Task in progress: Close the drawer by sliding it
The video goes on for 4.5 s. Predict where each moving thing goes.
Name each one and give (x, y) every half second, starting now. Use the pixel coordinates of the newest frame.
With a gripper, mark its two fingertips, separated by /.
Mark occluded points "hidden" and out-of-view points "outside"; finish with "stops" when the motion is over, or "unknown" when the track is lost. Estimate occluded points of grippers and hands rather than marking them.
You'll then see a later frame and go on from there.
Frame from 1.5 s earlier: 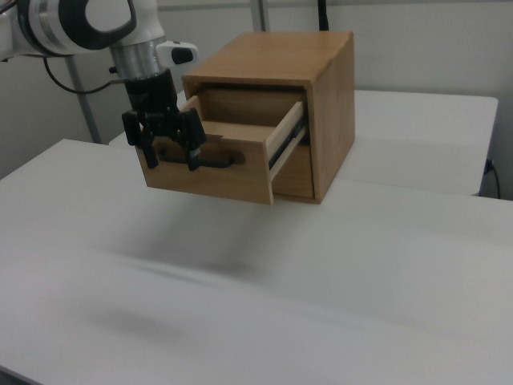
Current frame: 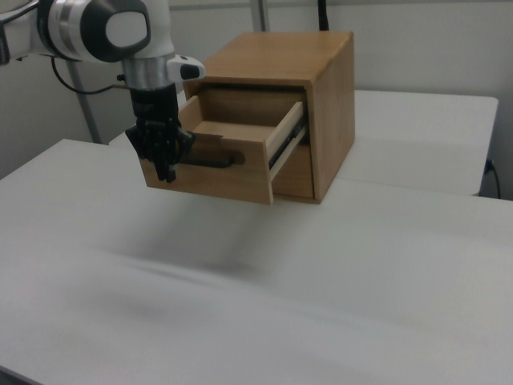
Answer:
wooden drawer with black handle: (222, 148) (225, 143) (228, 139) (234, 132) (241, 124) (246, 119) (249, 115) stops
gripper: (173, 181)/(165, 180) (190, 179)/(183, 178) (206, 166)/(201, 164) (223, 151)/(219, 150) (236, 135)/(234, 135) (245, 124)/(243, 123) (246, 117)/(244, 116) (238, 115)/(234, 114) (190, 158)/(162, 147) (179, 166)/(145, 154)

